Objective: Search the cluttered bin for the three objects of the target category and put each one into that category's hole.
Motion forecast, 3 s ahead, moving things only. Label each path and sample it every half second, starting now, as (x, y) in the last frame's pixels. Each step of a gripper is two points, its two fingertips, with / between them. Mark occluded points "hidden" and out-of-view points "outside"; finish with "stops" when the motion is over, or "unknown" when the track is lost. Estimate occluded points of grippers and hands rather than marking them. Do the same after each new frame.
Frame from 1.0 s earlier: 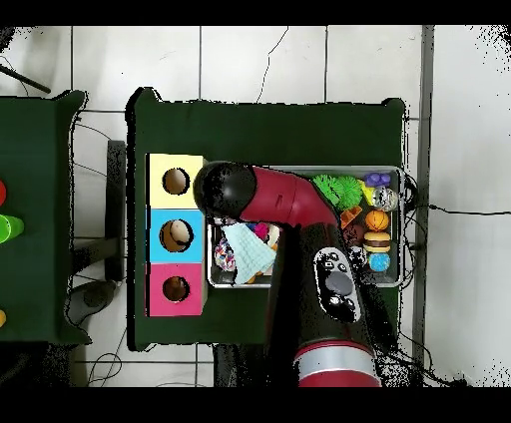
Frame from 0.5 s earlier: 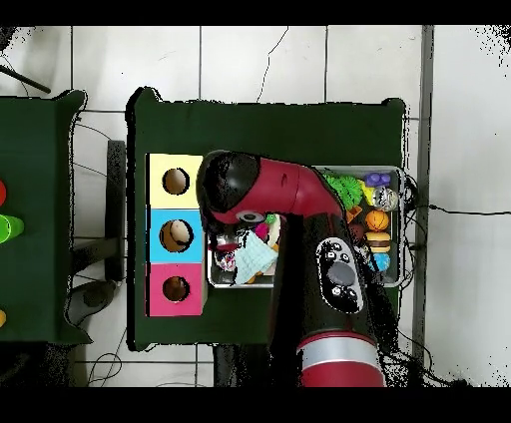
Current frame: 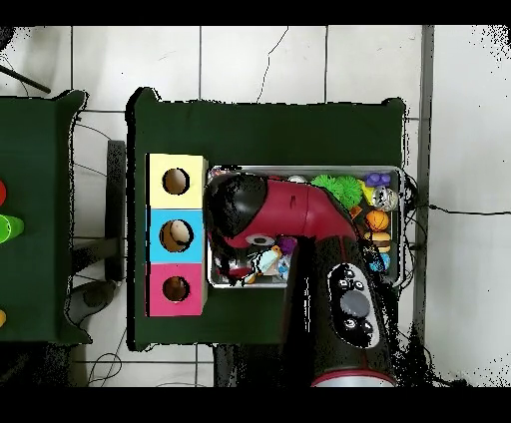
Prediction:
gripper: (242, 280)/(240, 263) (252, 280)/(249, 264) (241, 275)/(237, 259) (232, 273)/(228, 258) (238, 269)/(233, 254) (236, 269)/(230, 255) (231, 264)/(224, 250)

